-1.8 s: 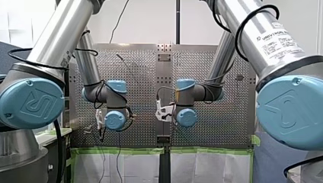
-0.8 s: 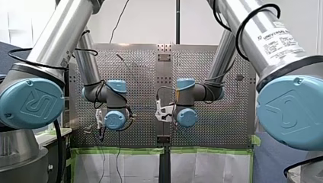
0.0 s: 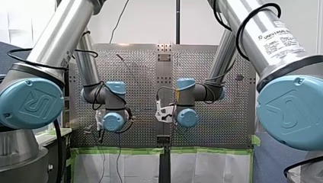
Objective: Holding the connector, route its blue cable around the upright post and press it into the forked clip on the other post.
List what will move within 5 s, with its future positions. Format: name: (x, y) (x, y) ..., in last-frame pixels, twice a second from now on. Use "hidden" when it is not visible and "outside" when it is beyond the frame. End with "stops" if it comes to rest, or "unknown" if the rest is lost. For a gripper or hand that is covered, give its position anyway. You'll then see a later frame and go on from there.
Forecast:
blue cable with connector: (120, 142) (120, 143) (121, 142) (120, 137) (120, 132) (119, 128) (115, 124) (112, 118) (112, 112) (113, 107) (113, 105)
robot's left gripper: (127, 113) (128, 114) (129, 108) (127, 100) (126, 89) (124, 87) (115, 84) (107, 74) (105, 61) (106, 52) (104, 42)
robot's right gripper: (173, 109) (173, 109) (169, 112) (164, 99) (164, 89) (163, 80) (161, 74) (159, 68) (158, 57) (156, 47) (156, 41)

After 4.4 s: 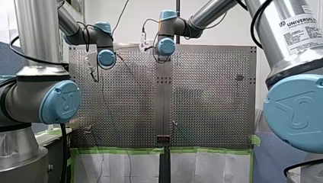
blue cable with connector: (113, 107) (113, 105) (113, 103) (113, 102) (112, 105) (112, 107) (113, 110) (115, 111) (117, 110) (118, 109) (120, 108)
robot's left gripper: (106, 54) (105, 43) (105, 40) (104, 43) (99, 52) (102, 59) (106, 69) (108, 70) stops
robot's right gripper: (156, 48) (156, 42) (155, 36) (158, 39) (159, 44) (159, 51) (161, 64) (161, 74) (160, 79) (164, 86) (170, 94)

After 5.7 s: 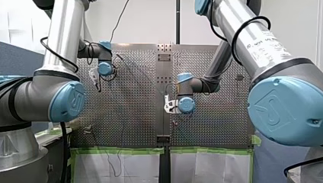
blue cable with connector: (123, 108) (124, 107) (125, 107) (127, 107) (128, 107) (130, 108) (133, 110) (133, 112) (132, 112) (130, 110) (129, 108)
robot's right gripper: (182, 105) (193, 111) (199, 126) (202, 137) (204, 142) (205, 151) (208, 169) outside (205, 173) (205, 163) (204, 150)

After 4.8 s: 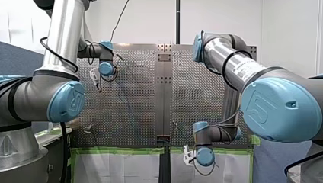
robot's left gripper: (112, 71) (112, 71) (113, 71) (113, 71) (114, 72) (106, 77) (97, 71) (101, 52) (103, 34) (106, 34) (107, 38)
robot's right gripper: (205, 157) (200, 141) (199, 127) (199, 120) (199, 126) stops

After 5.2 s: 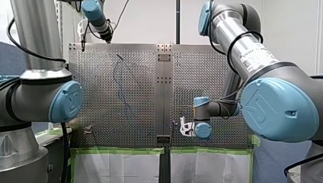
robot's left gripper: (108, 38) (107, 39) (109, 42) (108, 45) (107, 46) (107, 46) (108, 44) (110, 51) (116, 71) (118, 75) (119, 70)

